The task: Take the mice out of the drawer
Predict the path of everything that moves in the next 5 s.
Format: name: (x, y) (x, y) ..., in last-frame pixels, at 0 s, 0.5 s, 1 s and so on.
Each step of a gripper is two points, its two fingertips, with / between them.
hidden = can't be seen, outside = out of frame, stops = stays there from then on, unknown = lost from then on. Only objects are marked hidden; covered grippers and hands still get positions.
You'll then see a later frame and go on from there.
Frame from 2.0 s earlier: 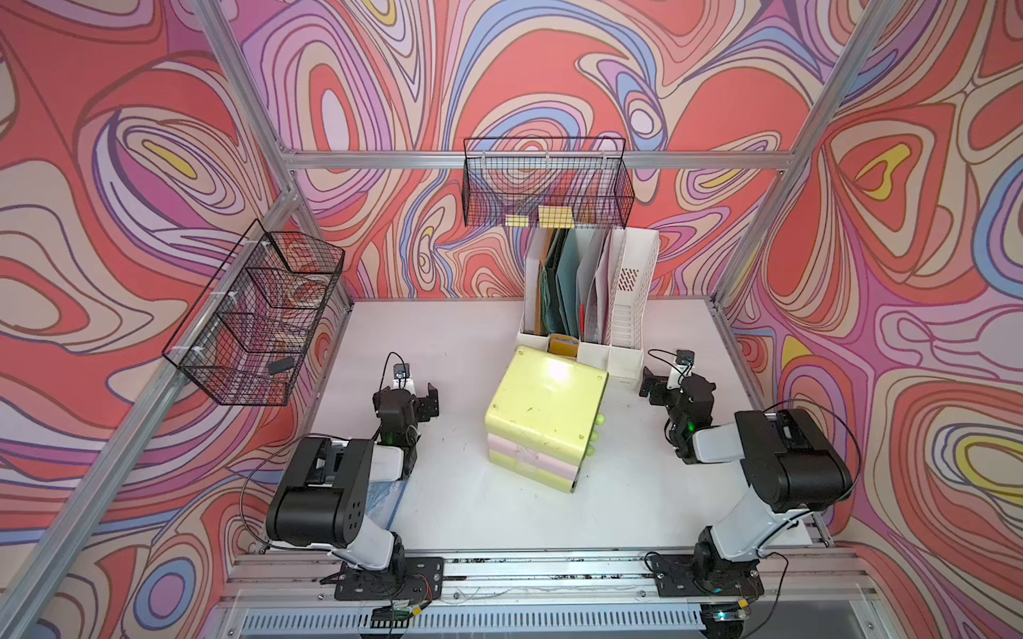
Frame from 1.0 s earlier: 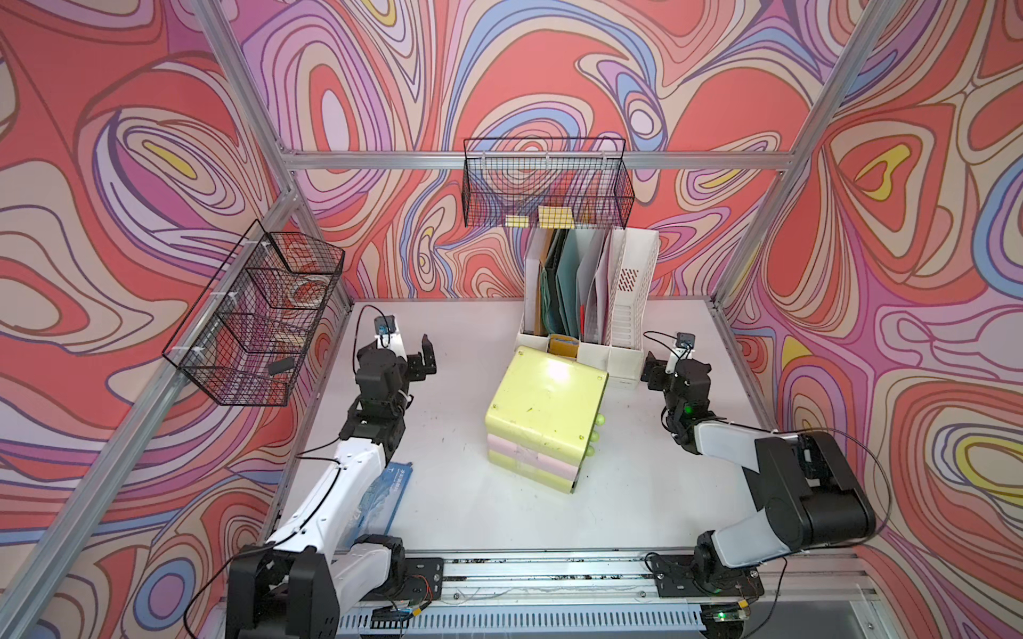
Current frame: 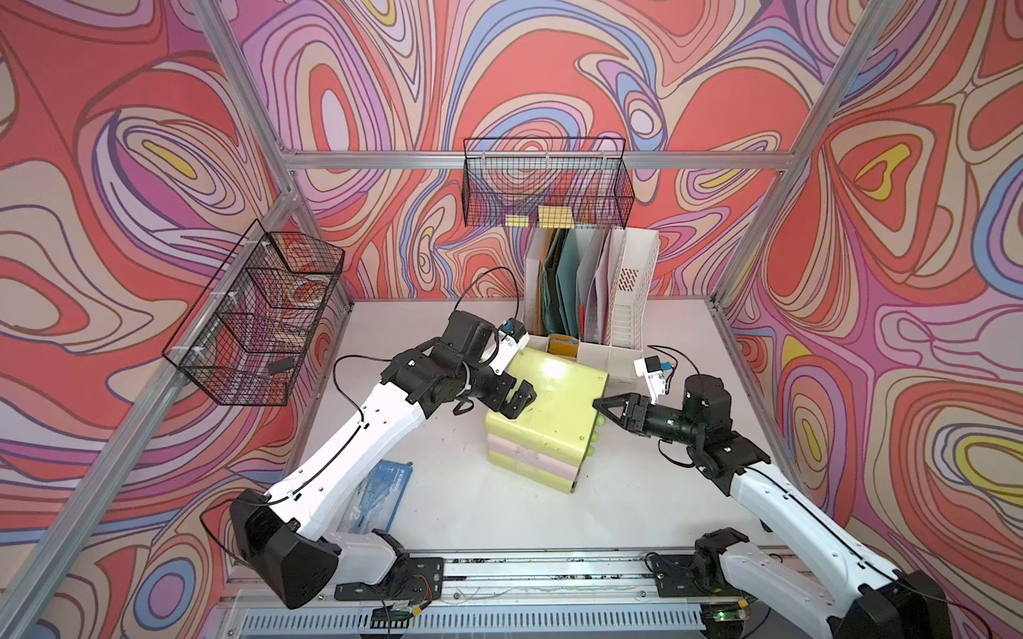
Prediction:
yellow drawer cabinet: (545, 417) (534, 415) (515, 414) stops
green drawer: (550, 406) (539, 406) (518, 404) (521, 404) (521, 404) (521, 404) (521, 404) (521, 404) (529, 404) (563, 406) (564, 411)
robot's left gripper: (500, 373)/(535, 397) (492, 364)/(529, 386) (454, 359)/(496, 376) (446, 362)/(489, 379) (448, 369)/(490, 385) (450, 372)/(492, 389) (454, 371)/(496, 388) (456, 371)/(497, 387) (457, 370)/(498, 386) (445, 365)/(488, 382) (509, 367)/(550, 398)
robot's right gripper: (594, 403)/(601, 407) (584, 403)/(587, 406) (563, 394)/(566, 396) (574, 403)/(578, 404) (580, 419)/(586, 422) (576, 408)/(577, 410) (573, 399)/(572, 401) (570, 398)/(568, 401) (575, 402)/(574, 404) (611, 402)/(612, 402) (610, 413)/(613, 414)

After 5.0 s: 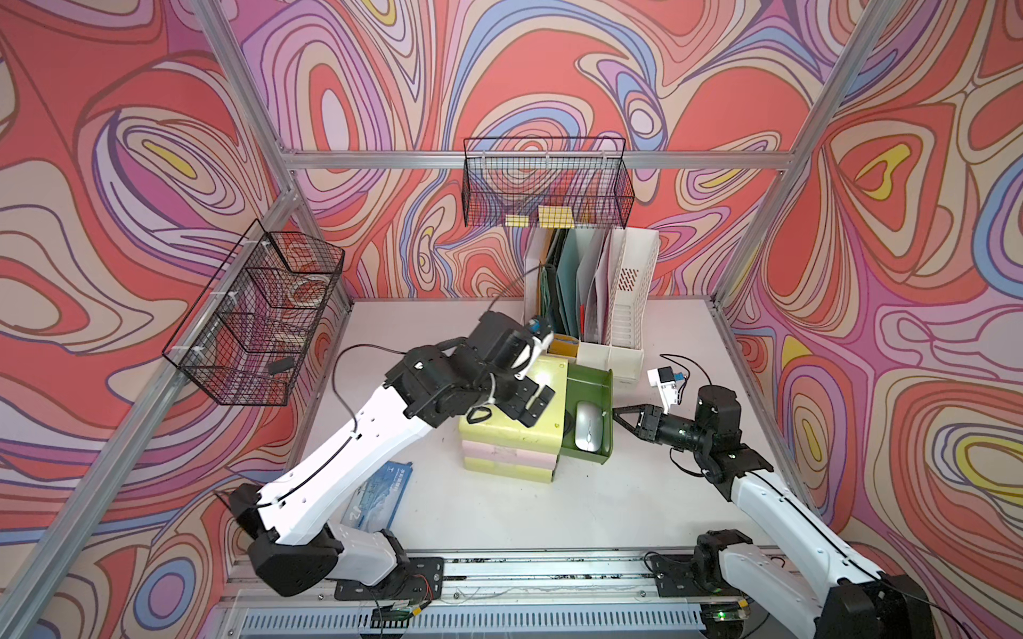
yellow drawer cabinet: (513, 415) (518, 415) (517, 415) (500, 414) (466, 414) (458, 413) (454, 412) stops
green drawer: (564, 411) (571, 411) (569, 407) (549, 407) (513, 411) (505, 411) (506, 411) stops
silver mouse: (588, 427) (593, 428) (592, 425) (572, 426) (537, 430) (529, 431) (530, 433) (532, 436) stops
black mouse: (559, 423) hidden hidden hidden hidden hidden hidden (500, 431) stops
robot's left gripper: (509, 367)/(550, 398) (594, 403)/(634, 431) (584, 414)/(628, 435) (562, 403)/(608, 416) (525, 408)/(554, 416) (533, 407)/(544, 410) (512, 402)/(550, 414) (510, 401)/(553, 415) (509, 400)/(550, 415) (514, 410)/(548, 424) (528, 418)/(549, 430)
robot's right gripper: (610, 413)/(613, 414) (616, 412)/(619, 413) (624, 416)/(628, 418) (626, 415)/(633, 418) (624, 414)/(631, 416) (621, 414)/(628, 417) (601, 410)/(615, 415) (573, 414)/(589, 418) (554, 417)/(564, 423) (549, 413)/(556, 420) (544, 417)/(553, 423)

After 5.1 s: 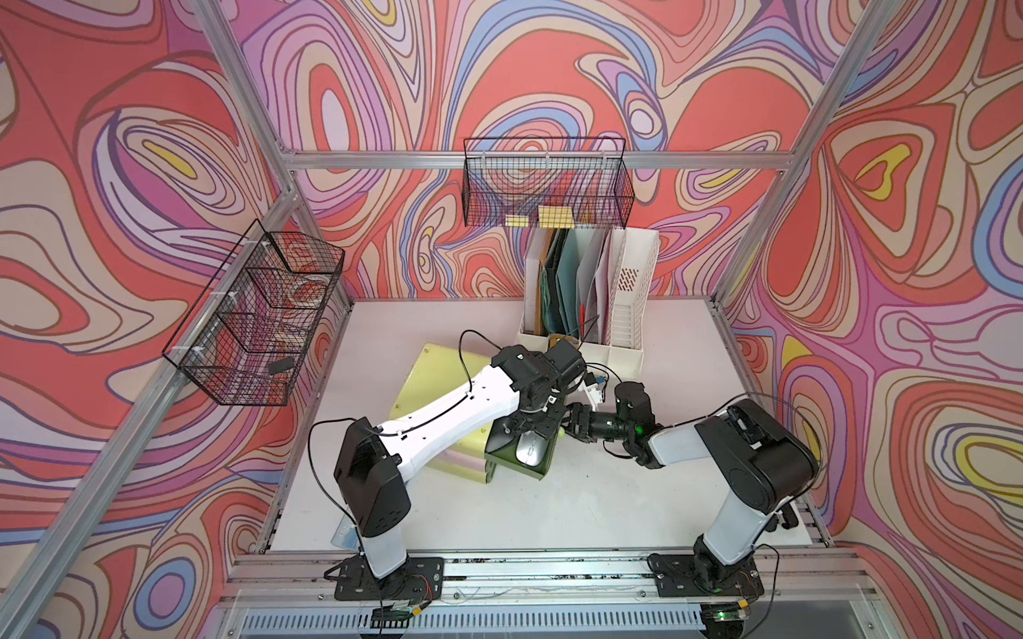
yellow drawer cabinet: (448, 412) (441, 417) (430, 425) (443, 455) (456, 471) (470, 478) (470, 478) (470, 478) (470, 475) (483, 446) (499, 414)
green drawer: (511, 419) (506, 424) (497, 431) (513, 438) (528, 442) (543, 443) (537, 444) (537, 444) (536, 442) (528, 421) (518, 398)
silver mouse: (534, 443) (530, 446) (518, 452) (534, 456) (551, 454) (569, 449) (561, 452) (561, 452) (560, 450) (556, 443) hidden
black mouse: (502, 436) (498, 442) (489, 449) (504, 458) (521, 463) (540, 466) (532, 466) (532, 466) (532, 464) (529, 454) hidden
robot's left gripper: (530, 419)/(549, 430) (521, 418)/(546, 433) (514, 426)/(531, 438) (519, 424)/(539, 438) (547, 417)/(566, 432) (544, 382)/(575, 412) (449, 409)/(492, 424) (398, 506)/(450, 512) (408, 527)/(456, 541) (424, 479)/(470, 499) (453, 423)/(491, 451)
robot's right gripper: (544, 418)/(553, 424) (543, 416)/(553, 423) (541, 408)/(549, 413) (543, 403)/(550, 407) (558, 395)/(567, 399) (568, 398)/(582, 398) (564, 409)/(579, 407) stops

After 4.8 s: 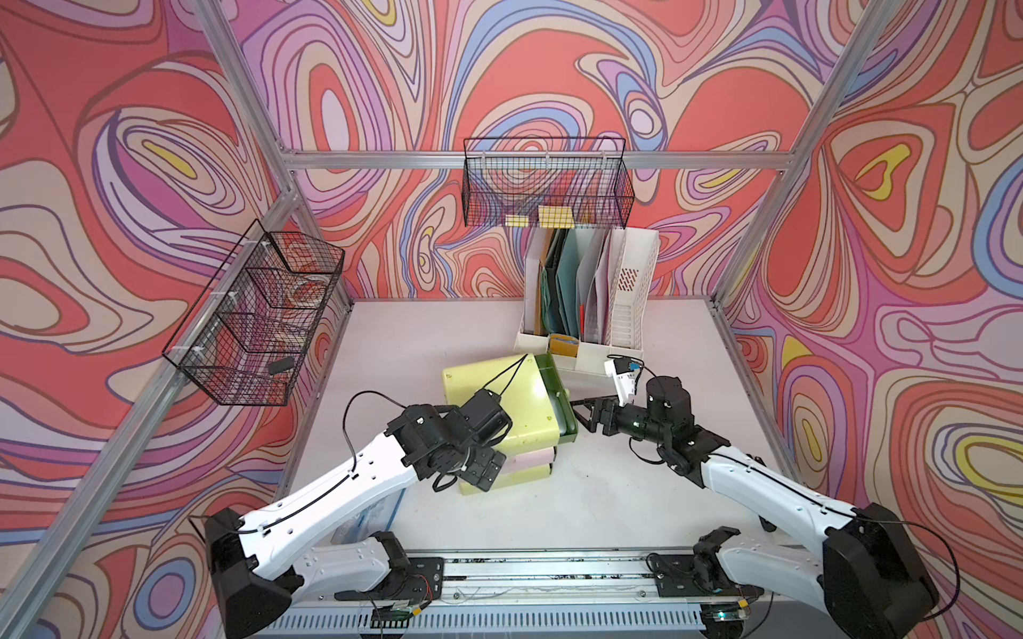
yellow drawer cabinet: (502, 422) (495, 403) (490, 397) (489, 398) stops
green drawer: (523, 403) (511, 391) (506, 388) (518, 388) (539, 390) stops
robot's left gripper: (450, 442)/(491, 467) (426, 386)/(470, 408) (444, 358)/(488, 376) (446, 352)/(489, 365) (443, 356)/(486, 366) (441, 355)/(485, 363) (520, 353)/(558, 384) (542, 378)/(573, 410) (539, 377)/(568, 410) stops
robot's right gripper: (566, 405)/(584, 403) (571, 406)/(590, 405) (558, 361)/(580, 360) (543, 376)/(573, 372) (583, 381)/(620, 374) (598, 373)/(636, 368) (644, 352)/(682, 361) (624, 389)/(653, 402) (601, 393)/(624, 406) stops

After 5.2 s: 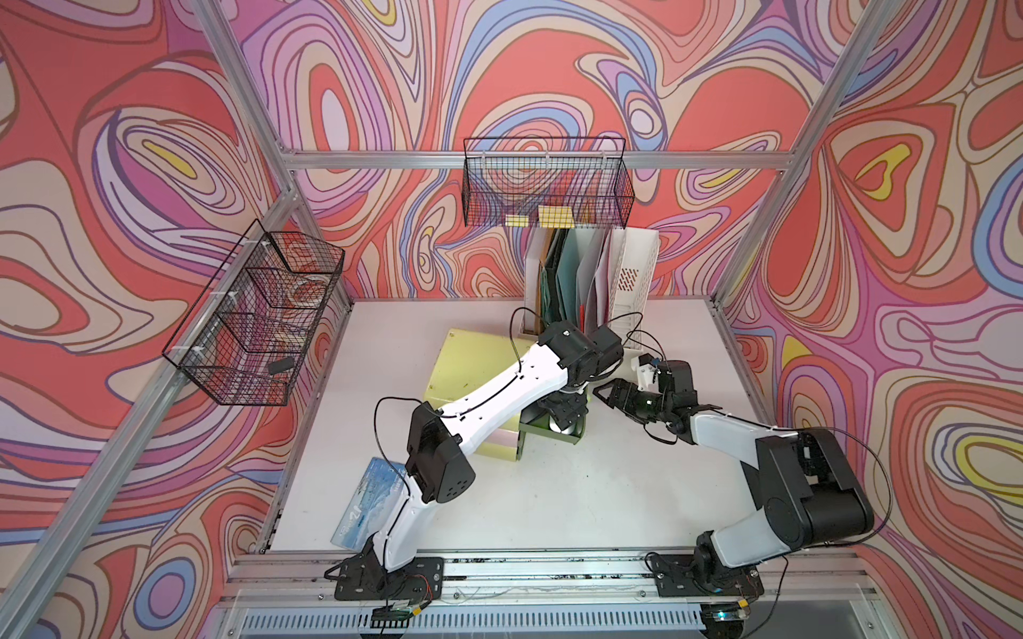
robot's left gripper: (536, 388)/(561, 420) (535, 391)/(549, 410) (526, 390)/(543, 414) (527, 392)/(533, 401) (533, 394)/(556, 419) (544, 397)/(570, 416) (538, 397)/(566, 413) (524, 385)/(551, 402) (531, 385)/(551, 399) (535, 358)/(557, 373) (523, 469)/(547, 491)
robot's right gripper: (594, 391)/(614, 403) (586, 392)/(606, 403) (585, 392)/(604, 402) (584, 392)/(604, 402) (583, 394)/(602, 405) (578, 393)/(598, 403) (573, 390)/(592, 398) (570, 391)/(588, 399) (569, 391)/(587, 399) (569, 391)/(587, 398) (572, 382)/(592, 390)

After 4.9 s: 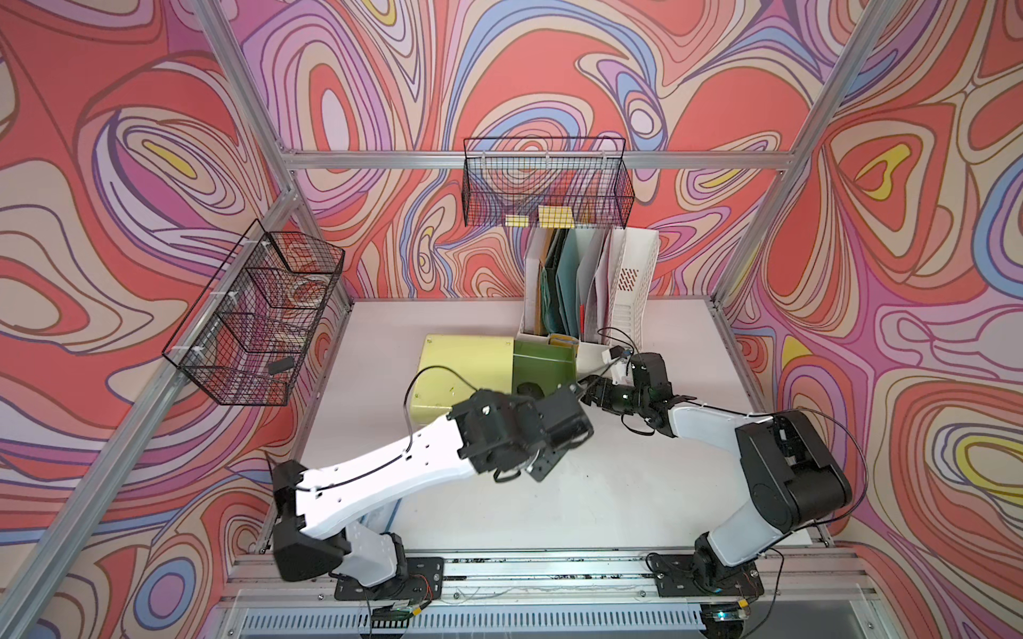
robot's left gripper: (528, 429)/(551, 450) (513, 522)/(538, 536) (492, 524)/(528, 529) (540, 490)/(582, 518) (527, 366)/(560, 396) (539, 373)/(563, 402) (530, 388)/(556, 416) (531, 392)/(548, 410) (525, 368)/(546, 389) (482, 496)/(506, 520) (448, 530)/(476, 539)

